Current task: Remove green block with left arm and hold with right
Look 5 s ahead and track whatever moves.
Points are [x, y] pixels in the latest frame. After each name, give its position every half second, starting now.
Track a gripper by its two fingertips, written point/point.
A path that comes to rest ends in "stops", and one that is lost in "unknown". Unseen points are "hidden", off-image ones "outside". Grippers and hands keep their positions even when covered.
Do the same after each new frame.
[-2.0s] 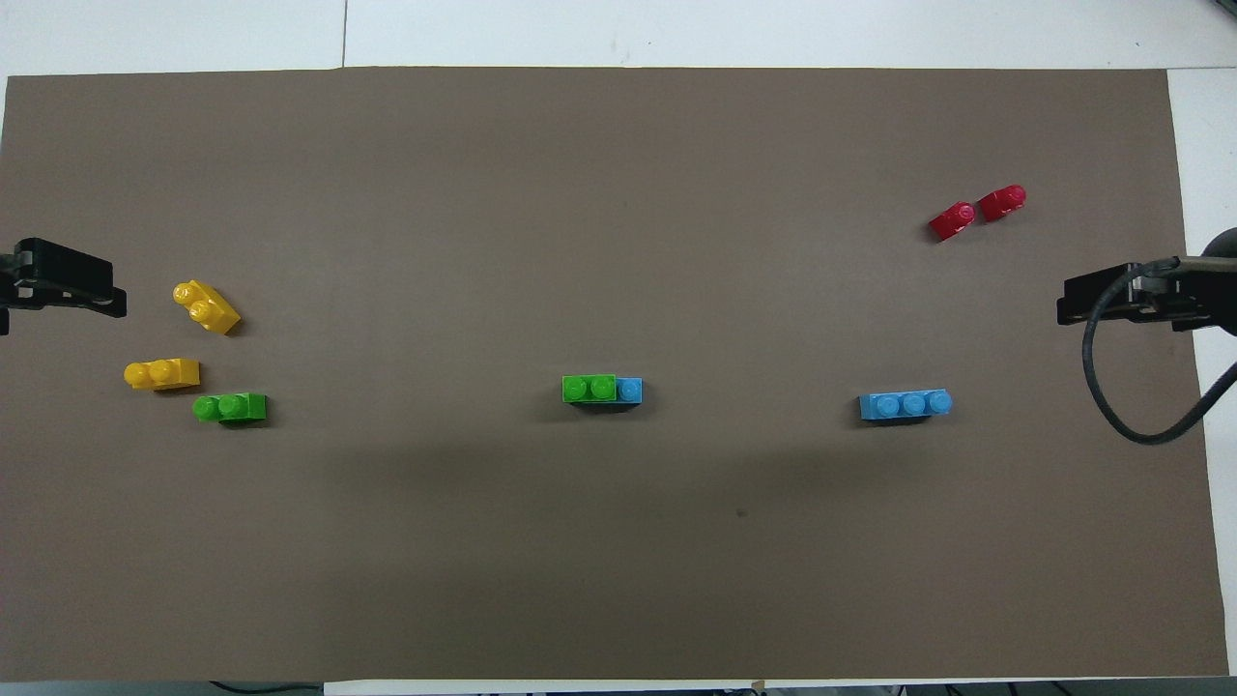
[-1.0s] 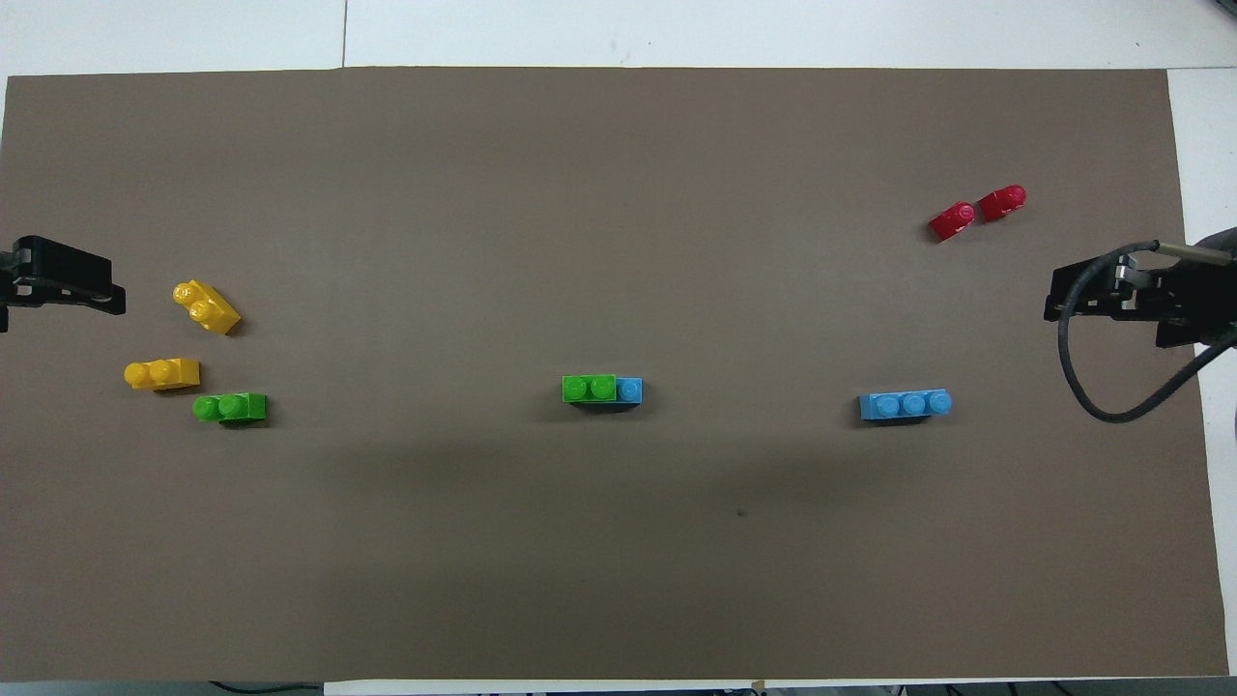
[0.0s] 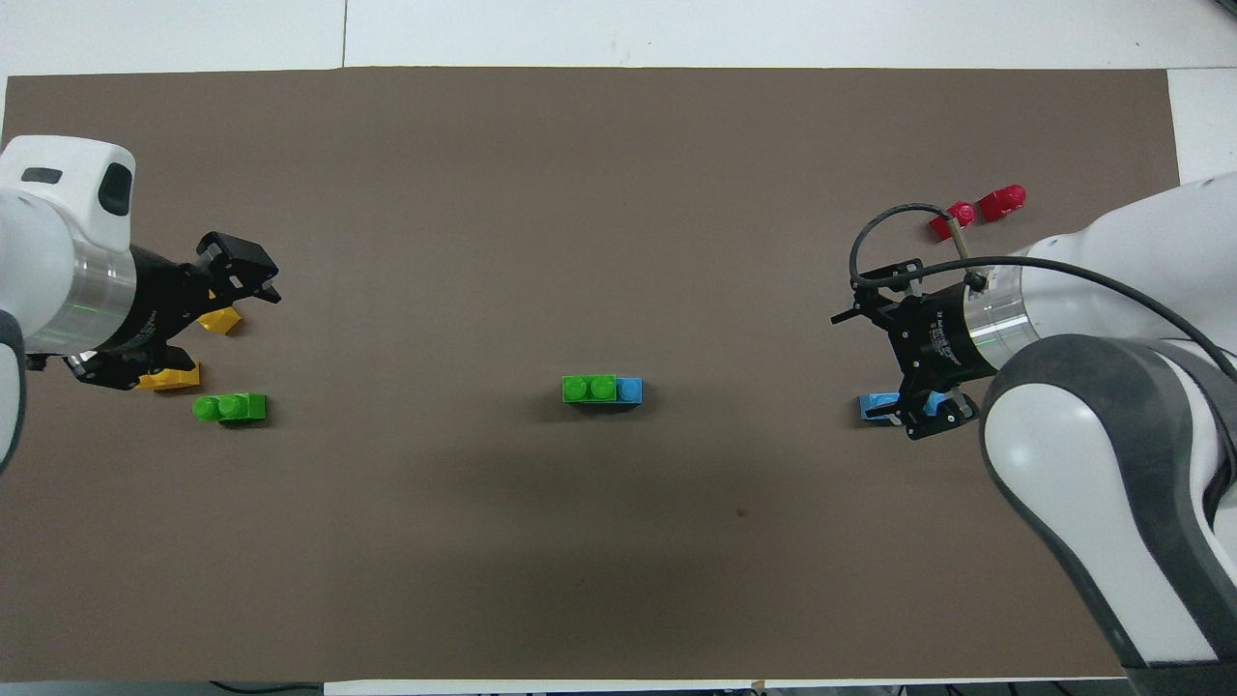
robot's left gripper: [264, 291]/[185, 354] [367, 304]/[328, 388] [467, 328]/[460, 413] [528, 330]/[536, 408] [542, 326]/[555, 400] [572, 350]/[583, 421] stops
robot's right gripper: [873, 406]/[840, 322] [796, 407]/[779, 325] [738, 421]/[727, 343] [699, 425]/[692, 350] [680, 431]/[675, 357] [660, 436]/[657, 363] [651, 439]/[647, 369] [650, 436]/[648, 368] [640, 437]/[640, 370] [633, 434]/[634, 368] [621, 416]/[620, 378]

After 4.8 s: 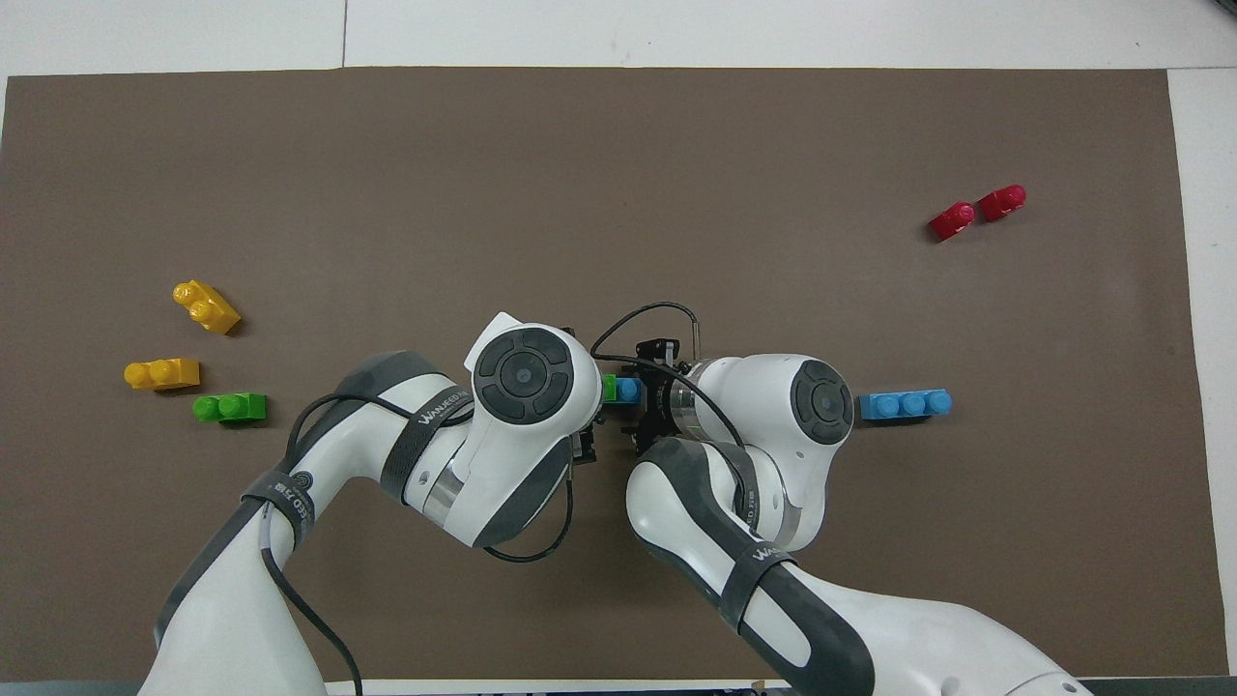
green block: [590, 389] [590, 392] [588, 392] [586, 389] [557, 369] [494, 368] [398, 354] [311, 353] [284, 346] [300, 350] [298, 348]
long blue block: [603, 391] [603, 394] [603, 394] [603, 392] [601, 391] [652, 361] [783, 300] [875, 305] [891, 321] [899, 327] [900, 327]
robot's left gripper: [569, 359]/[582, 429] [568, 359]/[582, 428] [572, 372]/[581, 414] [574, 376]/[579, 403] [543, 357]/[549, 385] [482, 350]/[481, 380] [386, 330]/[376, 358] [307, 329]/[293, 353] [281, 322]/[265, 344] [299, 326]/[282, 345] [299, 325]/[280, 343]
robot's right gripper: [629, 425]/[629, 370] [614, 404]/[614, 379] [614, 404]/[614, 379] [616, 402]/[615, 377] [618, 399]/[617, 374] [661, 372]/[659, 347] [795, 313]/[790, 287] [883, 317]/[878, 291] [896, 331]/[891, 306] [906, 337]/[901, 313] [908, 337]/[903, 312]

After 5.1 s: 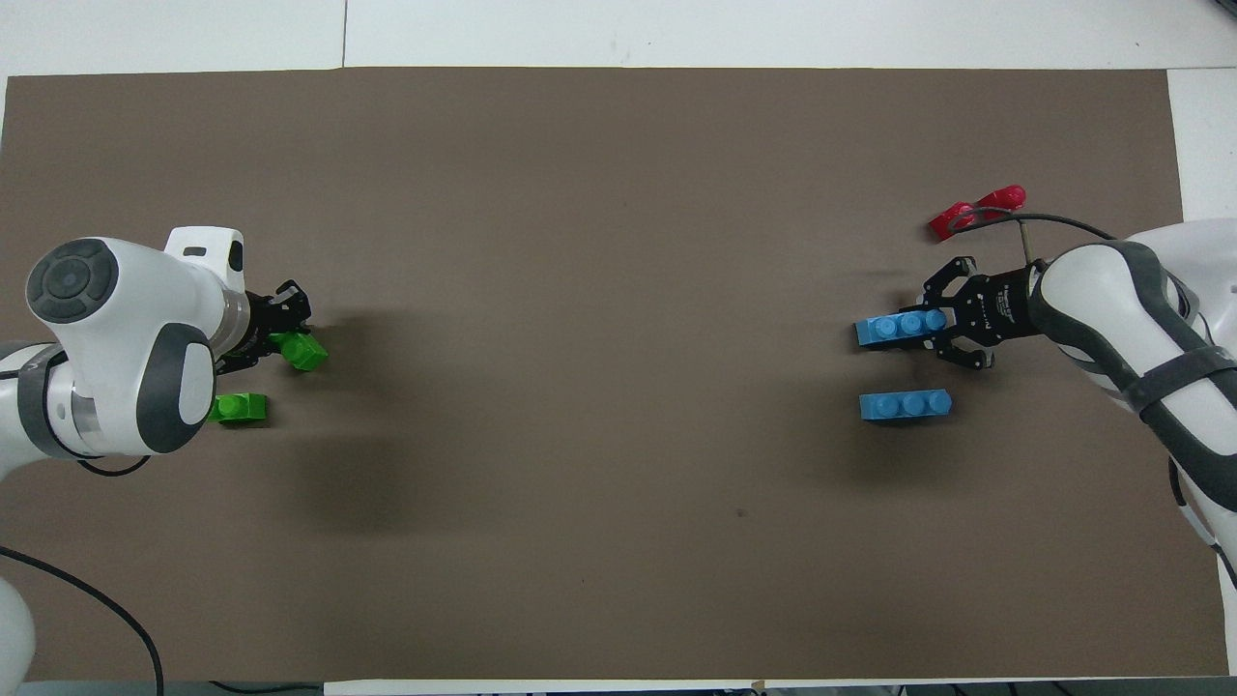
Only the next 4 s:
robot's left gripper: [299, 325]/[280, 342] [302, 312]/[264, 345] [277, 274]/[216, 318] [232, 266]/[155, 301] [156, 287]/[56, 316] [112, 305]/outside [110, 330]/outside stops
robot's right gripper: [908, 337]/[903, 312] [908, 339]/[902, 310] [930, 342]/[911, 279] [996, 352]/[960, 273] [1121, 350]/[1049, 279] [1208, 305]/[1103, 290] [1226, 287]/[1117, 297] stops

